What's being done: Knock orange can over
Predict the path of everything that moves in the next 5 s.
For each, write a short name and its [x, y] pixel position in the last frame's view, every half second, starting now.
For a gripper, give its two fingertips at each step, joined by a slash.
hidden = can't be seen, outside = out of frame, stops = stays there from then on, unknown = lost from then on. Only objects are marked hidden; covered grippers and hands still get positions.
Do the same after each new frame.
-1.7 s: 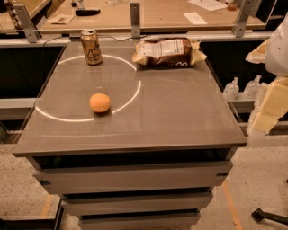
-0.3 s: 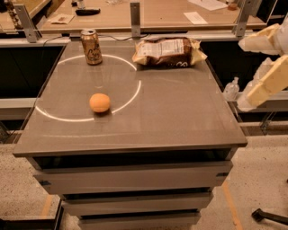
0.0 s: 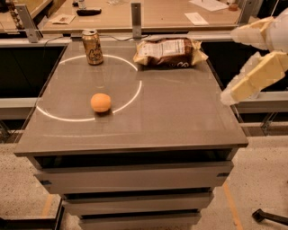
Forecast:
robot gripper: [224, 100]/[233, 35] [185, 80]/[201, 29] [157, 59]/[177, 24] [153, 60]/[172, 25] [138, 59]/[160, 24] [121, 57]/[145, 26] [109, 55]/[129, 35] [94, 50]/[112, 35] [78, 53]/[94, 36] [77, 55]/[93, 37] [82, 58]/[97, 41]

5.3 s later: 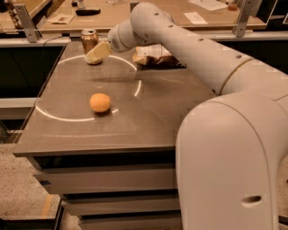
orange soda can: [91, 47] [91, 47] [89, 47] [81, 49] [81, 49] [82, 49] [82, 49] [82, 49] [82, 49] [85, 41] [83, 23]
robot gripper: [87, 60]/[101, 43] [82, 59]/[94, 43] [72, 59]/[84, 43] [73, 54]/[74, 39] [74, 53]/[72, 38] [74, 53]/[72, 38] [75, 53]/[72, 38] [75, 53]/[72, 38] [75, 53]/[72, 38] [78, 47]/[74, 33] [81, 35]/[79, 22]

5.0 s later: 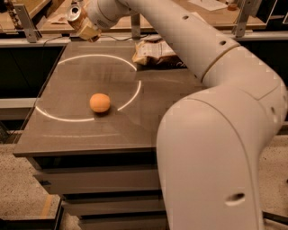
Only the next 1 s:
orange soda can: [83, 23] [85, 47] [90, 67]
robot gripper: [81, 35]/[79, 22] [89, 58]/[84, 43] [96, 76]/[89, 64]

